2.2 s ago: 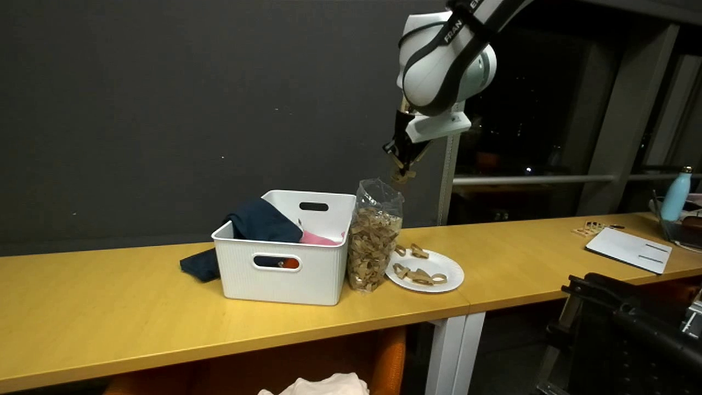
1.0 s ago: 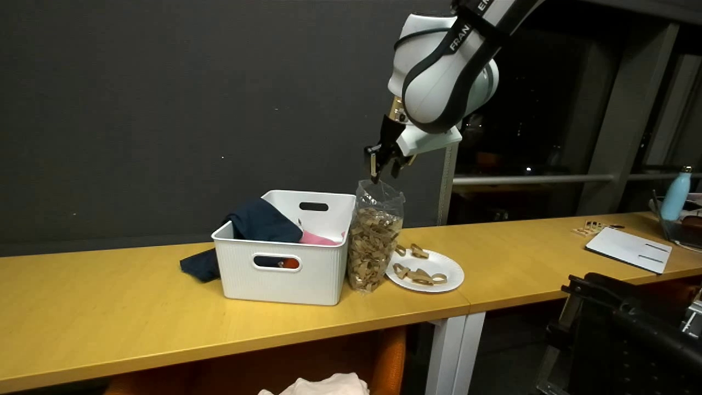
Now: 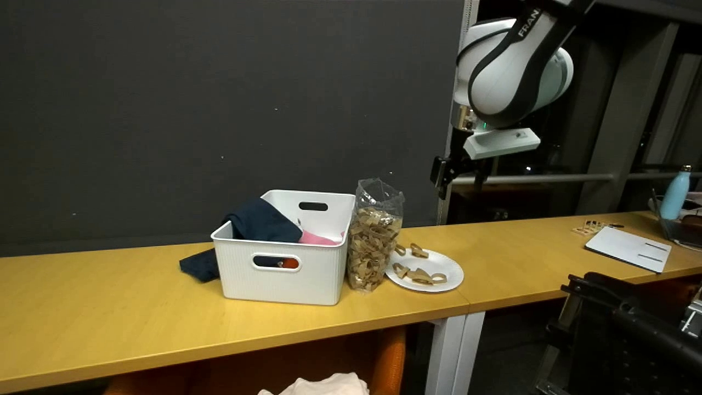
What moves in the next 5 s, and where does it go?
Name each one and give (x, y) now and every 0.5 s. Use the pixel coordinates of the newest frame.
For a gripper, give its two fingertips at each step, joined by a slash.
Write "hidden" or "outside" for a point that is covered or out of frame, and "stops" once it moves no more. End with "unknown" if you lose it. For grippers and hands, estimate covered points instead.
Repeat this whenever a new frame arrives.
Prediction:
bunch of tan rubber bands: (424, 278) (424, 278) (424, 278) (424, 278) (424, 278) (424, 278) (423, 278) (420, 276) (418, 275) (418, 265) (415, 229)
tan rubber band: (438, 278) (438, 278) (438, 278) (438, 278) (438, 278) (438, 278) (437, 278) (430, 276) (424, 274) (424, 264) (420, 229)
gripper: (476, 190)/(444, 197) (466, 229)/(434, 233) (451, 256)/(421, 259) (445, 265)/(417, 268) (437, 272)/(407, 272) (439, 273)/(408, 270) (438, 278)/(407, 275) (426, 278)/(410, 277) (418, 276)/(416, 276) (417, 268)/(415, 268) (417, 230)/(415, 229)

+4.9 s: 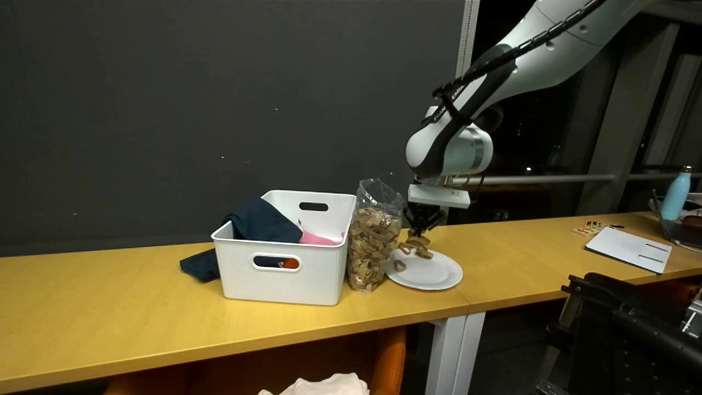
bunch of tan rubber bands: (417, 241) (407, 199) (387, 181) (374, 193) (375, 218) hidden hidden hidden hidden hidden hidden
tan rubber band: (422, 241) (414, 218) (413, 267) (420, 270) stops
gripper: (417, 241)/(416, 241) (407, 196)/(405, 196) (384, 177)/(382, 177) (373, 186)/(370, 186) (384, 186)/(366, 185) (401, 175)/(369, 174) (452, 172)/(421, 175) (466, 200)/(437, 204) (444, 225)/(416, 228) (439, 236)/(413, 240) (434, 241)/(409, 245)

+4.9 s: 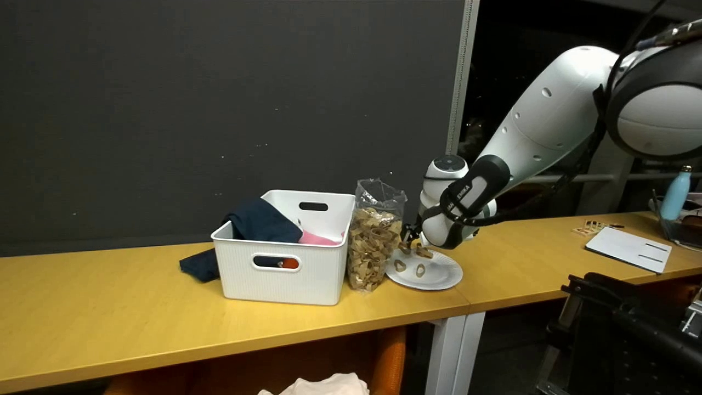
tan rubber band: (423, 251) (423, 251) (423, 251) (423, 253) (422, 254) (418, 256) (415, 249) (424, 225) (431, 191) (411, 176) (395, 180)
tan rubber band: (404, 248) (404, 248) (405, 249) (409, 251) (413, 253) (413, 255) (407, 251) (415, 229) (421, 195) (399, 179) (383, 189)
gripper: (435, 242)/(409, 246) (431, 240)/(406, 244) (429, 244)/(404, 248) (429, 248)/(406, 252) (423, 252)/(414, 254) (416, 255)/(415, 256) (413, 250)/(412, 250) (422, 228)/(421, 229) (431, 192)/(430, 192) (407, 174)/(406, 175) (388, 182)/(386, 183)

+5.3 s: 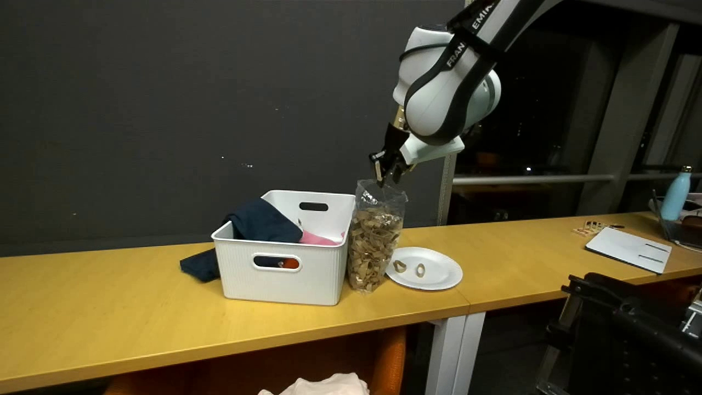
gripper: (394, 181)/(381, 185) (411, 173)/(383, 180) (440, 182)/(411, 190) (446, 208)/(417, 215) (452, 229)/(423, 235) (443, 247)/(414, 251) (434, 259)/(405, 261) (431, 266)/(402, 268) (426, 266)/(398, 268) (418, 268)/(401, 269) (408, 267)/(407, 267)

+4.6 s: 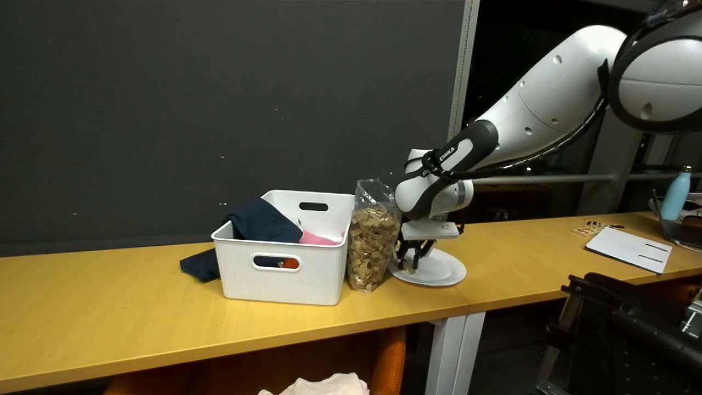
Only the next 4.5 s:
tan rubber band: (404, 266) (404, 257) (404, 246) (401, 214) (384, 188) (382, 185) (386, 189) (389, 192) hidden hidden
tan rubber band: (412, 269) (409, 260) (407, 248) (404, 215) (386, 190) (384, 186) (388, 190) (392, 193) hidden hidden
gripper: (415, 267)/(402, 268) (408, 267)/(407, 267) (407, 249)/(406, 249) (403, 214)/(402, 214) (379, 187)/(378, 187) (387, 185)/(386, 185) (394, 185)/(393, 185) (391, 192)/(385, 193) (399, 183)/(377, 188) (409, 168)/(379, 173)

